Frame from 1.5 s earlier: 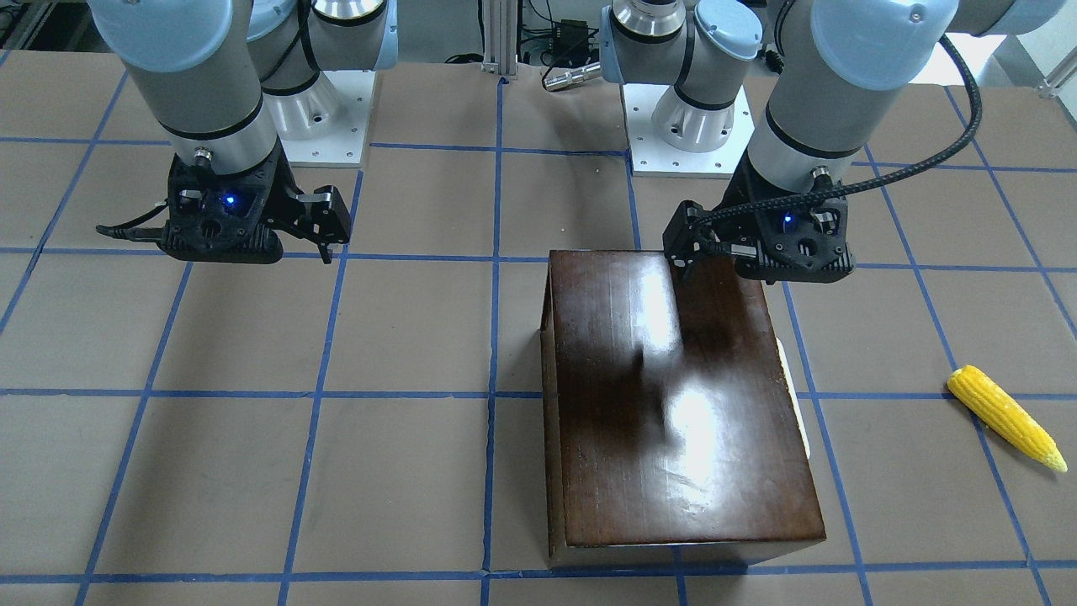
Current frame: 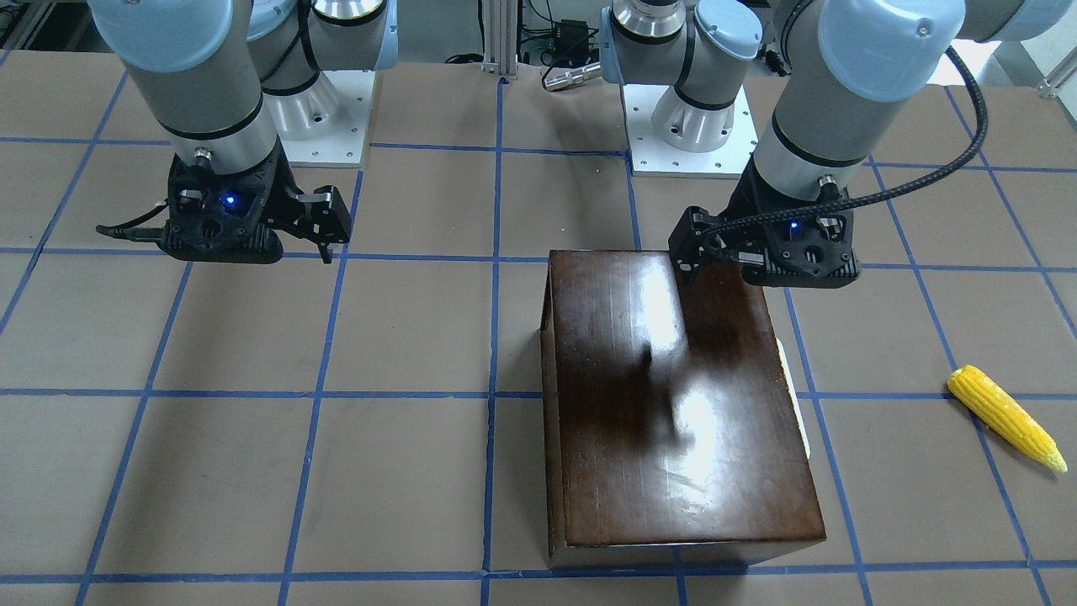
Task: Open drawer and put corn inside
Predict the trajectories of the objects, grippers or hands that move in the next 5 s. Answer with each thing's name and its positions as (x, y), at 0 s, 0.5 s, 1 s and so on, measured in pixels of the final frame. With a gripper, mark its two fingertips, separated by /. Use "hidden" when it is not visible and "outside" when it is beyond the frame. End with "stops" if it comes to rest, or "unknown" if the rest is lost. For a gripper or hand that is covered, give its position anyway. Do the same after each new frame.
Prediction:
robot's left gripper: (766, 282)/(688, 280) (766, 282)/(687, 280) (769, 281)/(691, 280) (806, 287)/(727, 290) (867, 300)/(791, 300) (930, 322)/(859, 314) (908, 368)/(845, 356) (879, 395)/(823, 382) (857, 407)/(806, 395) (839, 414)/(792, 401) (829, 414)/(783, 402)

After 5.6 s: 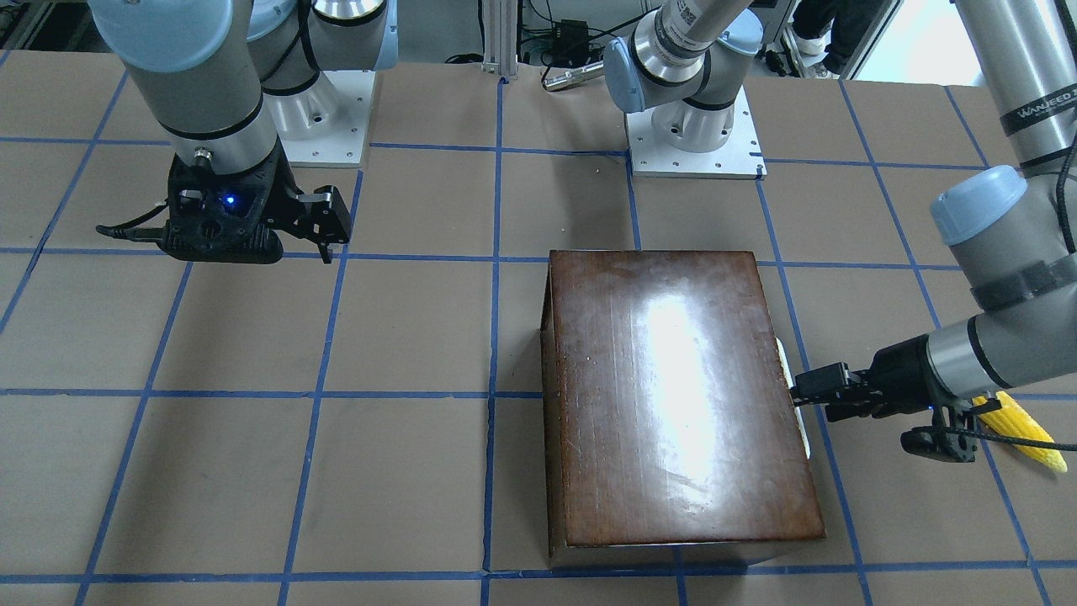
wooden drawer with white handle: (703, 404) (703, 404) (710, 404) (718, 404) (730, 404) (742, 404) (754, 404) (762, 404) (765, 404) (771, 404) (788, 404)
robot's left gripper: (814, 411)/(771, 400) (808, 410)/(766, 400) (813, 412)/(770, 401) (827, 413)/(784, 401) (840, 411)/(797, 399) (860, 411)/(817, 399) (871, 412)/(826, 398) (879, 413)/(834, 399) (884, 414)/(837, 399) (888, 415)/(840, 398) (907, 421)/(857, 403)

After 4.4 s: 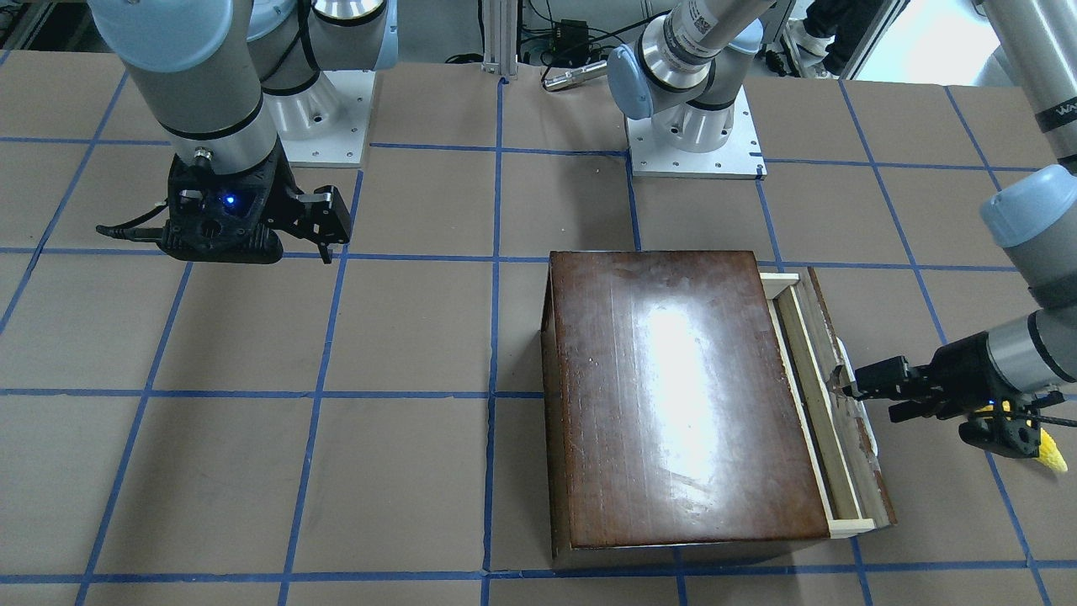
yellow corn cob: (1006, 417) (1006, 417) (1006, 417) (1006, 417) (1006, 417) (1006, 417) (1006, 417) (1006, 417) (1006, 417) (1013, 417) (1028, 415)
wooden drawer with white handle: (767, 404) (785, 404) (803, 404) stops
robot's left gripper: (887, 415)/(839, 398) (902, 421)/(852, 402) (928, 421)/(878, 402) (941, 424)/(890, 405) (981, 401)/(931, 392) (1058, 406)/(1010, 415) (1067, 415)/(1024, 433) (1030, 392)/(994, 421) (1014, 388)/(979, 420) (1002, 393)/(968, 422) (994, 402)/(978, 416)

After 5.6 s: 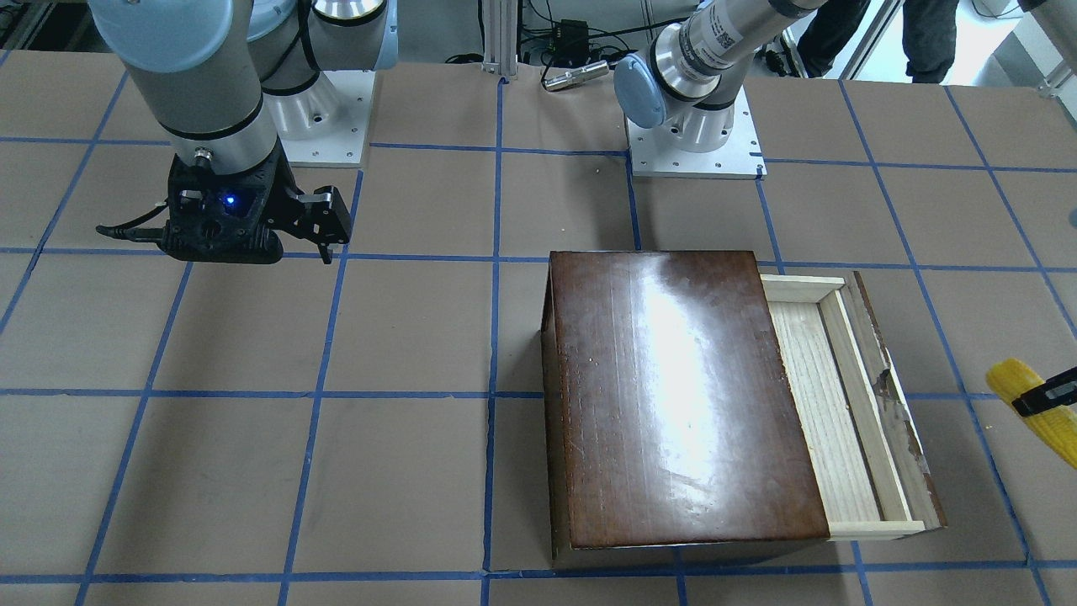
yellow corn cob: (1047, 412) (1009, 398) (971, 386) (927, 387) (882, 389) (840, 391) (838, 396) stops
robot's left gripper: (1037, 402)/(1015, 411) (1053, 376)/(1034, 378) (970, 359)/(947, 357) (884, 367)/(863, 364) (849, 369)/(832, 365) (837, 373)/(820, 369) (848, 386)/(802, 377) (886, 386)/(816, 372) (888, 363)/(806, 356) (797, 321)/(713, 320) (753, 284)/(675, 282)

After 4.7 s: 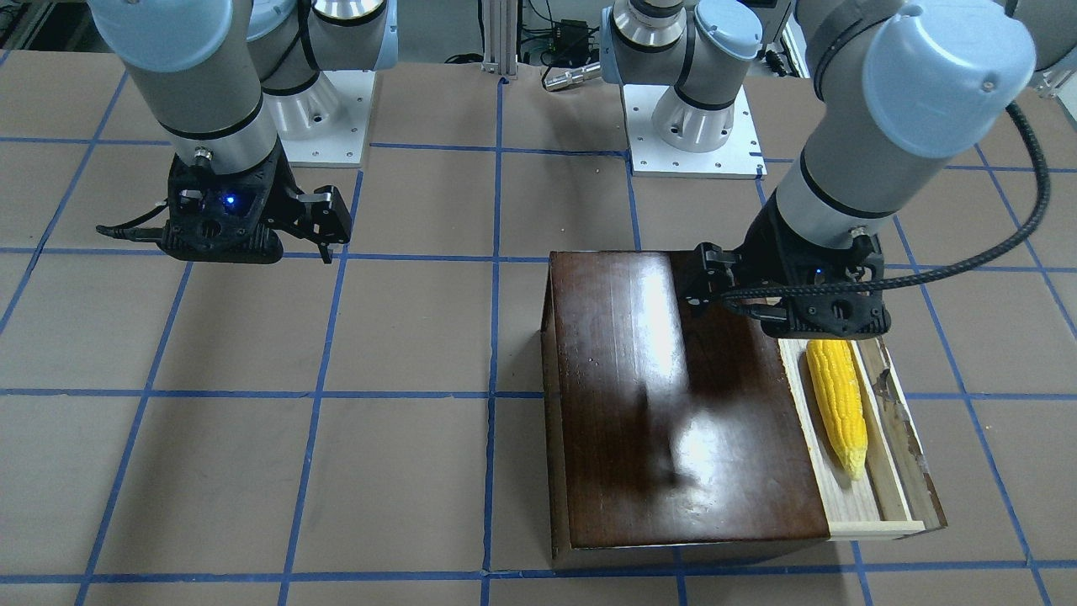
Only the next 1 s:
robot's left gripper: (774, 309)/(692, 308) (749, 270)/(672, 267) (756, 249)/(679, 248)

